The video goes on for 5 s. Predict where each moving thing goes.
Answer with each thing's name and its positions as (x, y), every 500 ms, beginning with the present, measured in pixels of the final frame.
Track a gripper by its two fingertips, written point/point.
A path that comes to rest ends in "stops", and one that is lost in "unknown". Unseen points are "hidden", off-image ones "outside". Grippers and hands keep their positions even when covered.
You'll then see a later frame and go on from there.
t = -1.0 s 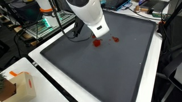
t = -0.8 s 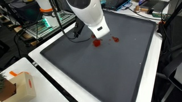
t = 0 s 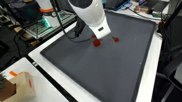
thin wooden stick: hidden hidden hidden (102, 27) (101, 27) (100, 30) (98, 36) (92, 40) (89, 44) (89, 46) (88, 48)
gripper: (101, 32)/(102, 30) (102, 30)/(103, 28) (101, 27)/(102, 25) (102, 25)/(103, 24) (101, 24)/(102, 23) (101, 25)/(102, 24) (100, 32)/(101, 32) (94, 37)/(96, 37) (92, 39)/(93, 39) (92, 42)/(93, 42) (92, 44)/(93, 44)

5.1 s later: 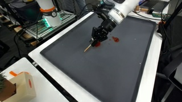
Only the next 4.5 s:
thin wooden stick: (88, 48) (86, 48) (86, 48) (86, 47) (86, 46) (87, 44) (90, 42) (92, 40) (96, 37) (100, 34)
gripper: (91, 44)/(92, 45) (90, 45)/(91, 45) (90, 45)/(91, 45) (90, 44)/(91, 45) (89, 44)/(90, 44) (90, 43)/(91, 44) (92, 41)/(93, 41) (95, 37)/(96, 37) (100, 34)/(101, 33) (102, 30)/(103, 29)

